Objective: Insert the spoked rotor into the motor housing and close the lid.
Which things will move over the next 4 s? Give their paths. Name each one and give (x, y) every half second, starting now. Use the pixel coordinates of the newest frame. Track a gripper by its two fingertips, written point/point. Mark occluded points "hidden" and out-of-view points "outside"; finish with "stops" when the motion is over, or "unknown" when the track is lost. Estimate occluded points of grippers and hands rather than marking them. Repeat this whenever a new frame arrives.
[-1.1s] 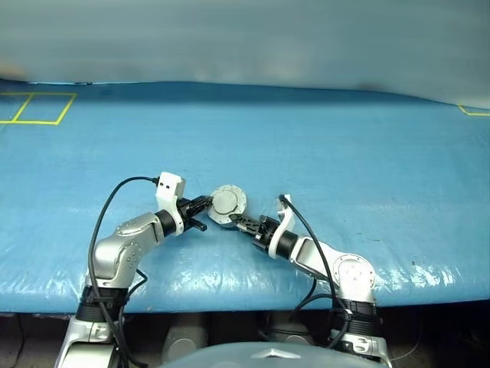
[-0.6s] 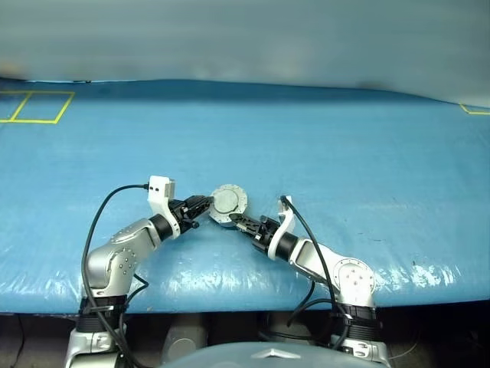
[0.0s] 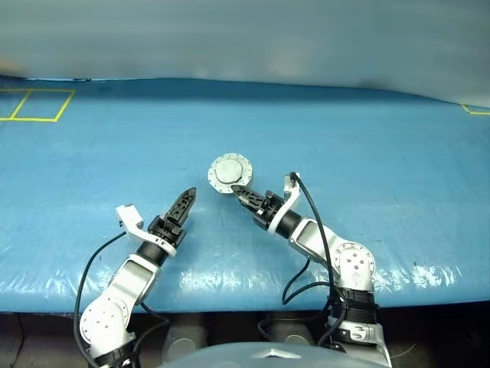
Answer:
round silver motor housing: (230, 173) (221, 179) (212, 184) (204, 191) (199, 169) (195, 146) (192, 143) (185, 152) (185, 153)
left gripper: (194, 187)/(194, 192) (198, 184)/(197, 192) (202, 180)/(201, 192) (204, 179)/(203, 194) (200, 157)/(199, 172) (197, 135)/(196, 149) (194, 132)/(192, 146) (184, 156)/(178, 169) (177, 202)/(154, 209)
right gripper: (231, 186)/(234, 193) (223, 193)/(226, 199) (215, 199)/(219, 206) (212, 203)/(217, 213) (222, 209)/(236, 207) (231, 214)/(254, 200) (234, 216)/(260, 197) stops

